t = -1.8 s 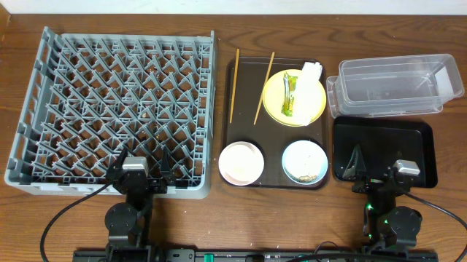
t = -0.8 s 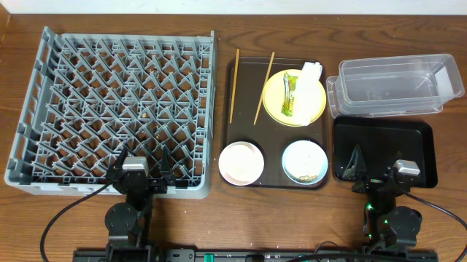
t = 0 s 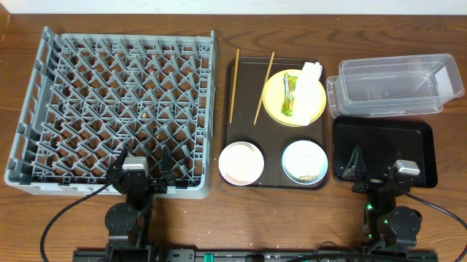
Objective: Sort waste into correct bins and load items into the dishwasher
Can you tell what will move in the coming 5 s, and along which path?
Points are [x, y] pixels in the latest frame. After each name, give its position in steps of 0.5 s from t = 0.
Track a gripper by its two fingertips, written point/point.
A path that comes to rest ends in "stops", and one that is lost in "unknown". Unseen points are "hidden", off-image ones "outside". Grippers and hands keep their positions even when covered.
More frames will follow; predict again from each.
robot's left gripper: [128, 149]/[166, 149] [128, 149]/[166, 149] [128, 149]/[166, 149] [128, 149]/[166, 149] [128, 149]/[166, 149] [128, 149]/[166, 149] [129, 149]/[166, 149] [140, 140]/[178, 147] [142, 104]/[181, 110] [150, 103]/[186, 106] [150, 103]/[186, 106]
robot's right gripper: [358, 146]/[396, 152] [358, 146]/[396, 152] [358, 146]/[396, 152] [358, 146]/[396, 152] [358, 146]/[396, 152] [358, 146]/[396, 152] [357, 146]/[395, 152] [340, 147]/[378, 139] [337, 105]/[372, 101] [308, 85]/[340, 81] [282, 97]/[304, 96]

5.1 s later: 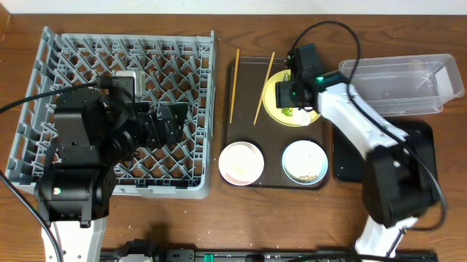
green and yellow snack wrapper: [289, 95] [316, 91] [344, 88] [366, 86] stops
white paper napkin: [307, 92] [307, 92] [307, 92] [307, 92] [307, 92] [306, 93] [303, 93] [300, 93] [293, 92] [374, 79] [381, 97]
robot's right gripper: [280, 96]/[301, 95] [286, 102]/[286, 102] [370, 64]/[370, 64] [354, 59]/[368, 81] [287, 74]/[311, 77] [295, 97]/[307, 99] [297, 94]/[300, 95] [290, 96]/[308, 99] [297, 90]/[297, 90] [389, 73]/[391, 75] [362, 67]/[378, 81]

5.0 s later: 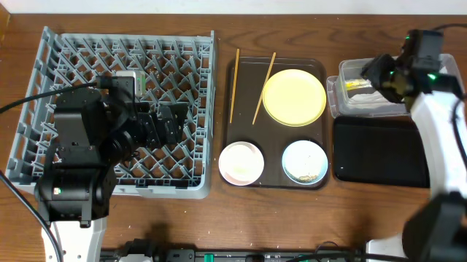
white cup: [241, 162] [241, 162] [241, 162] [248, 152] [257, 128] [259, 116] [245, 114] [223, 102] [169, 121] [136, 146] [133, 159]
robot's left gripper: [150, 103]/[186, 106] [150, 103]/[186, 106] [150, 103]/[186, 106] [153, 100]/[188, 104] [192, 87]/[213, 100] [246, 103]/[248, 128] [254, 111]/[255, 132] [239, 103]/[248, 117] [149, 128]/[171, 120] [118, 157]/[144, 144] [118, 166]/[143, 153]
robot's right gripper: [362, 67]/[378, 81] [269, 131]/[284, 128] [248, 160]/[253, 157] [268, 136]/[268, 136] [294, 82]/[294, 82] [263, 106]/[263, 106] [259, 103]/[259, 103] [263, 107]/[268, 85] [306, 106]/[329, 108] [291, 123]/[320, 124] [287, 123]/[314, 124]

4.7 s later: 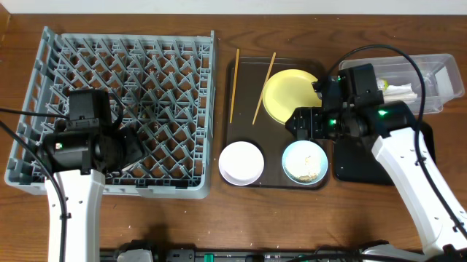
white cup: [128, 154] [137, 162] [146, 170] [139, 170] stops
light blue bowl: [304, 162] [304, 162] [304, 162] [304, 162] [305, 161] [314, 158] [339, 148] [364, 139] [373, 134] [375, 132] [379, 132]
rice and food scraps: [305, 165] [305, 165] [305, 165] [305, 165] [306, 165] [315, 162] [340, 159] [366, 155] [373, 157] stops
robot's left gripper: [112, 161]/[139, 148] [120, 167]/[145, 154] [122, 170]/[154, 151] [148, 134]/[178, 125] [163, 124]/[197, 122] stops
robot's right gripper: [287, 125]/[315, 126] [287, 124]/[314, 125] [286, 125]/[315, 126] [284, 128]/[311, 128] [279, 156]/[293, 155] [288, 160]/[288, 160] [323, 122]/[323, 122] [366, 125]/[366, 125] [374, 126]/[374, 126] [374, 127]/[374, 127] [381, 127]/[381, 127]

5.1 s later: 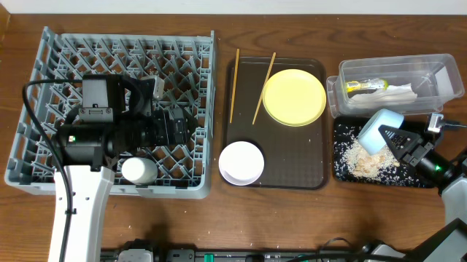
light blue bowl: [380, 132] [381, 132] [381, 133] [379, 133] [345, 137] [313, 143] [303, 148] [304, 155] [305, 161] stops
robot's left gripper: [164, 124]/[197, 122] [164, 124]/[197, 122] [164, 124]/[197, 122] [164, 124]/[197, 122] [164, 124]/[197, 122] [164, 124]/[197, 122] [164, 124]/[197, 122] [164, 123]/[197, 121] [181, 117]/[215, 115] [223, 95]/[248, 99] [238, 61]/[262, 69]
robot's right gripper: [381, 127]/[381, 127] [382, 127]/[382, 127] [382, 126]/[382, 126] [381, 125]/[381, 125] [349, 129]/[349, 129] [284, 160]/[284, 160] [281, 168]/[293, 163] [288, 123]/[304, 119] [304, 120]/[321, 120] [303, 125]/[318, 126] [302, 125]/[318, 127]

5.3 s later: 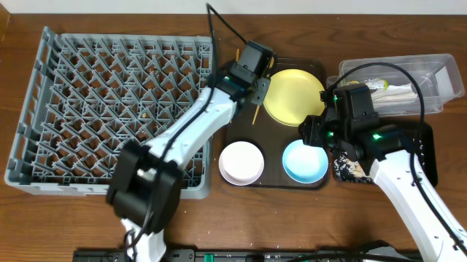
wooden chopstick: [234, 86] [234, 86] [234, 86] [238, 86] [239, 87] [236, 88] [228, 91] [206, 88] hidden hidden hidden
robot's left gripper: [243, 77]/[260, 84] [232, 82]/[246, 87] [232, 90]/[243, 93] [236, 92]/[245, 95] [236, 96]/[244, 98] [237, 98]/[238, 98] [231, 94]/[233, 95] [198, 99]/[200, 99] [192, 105]/[210, 107] [241, 68]/[258, 73] [250, 105]/[259, 108]

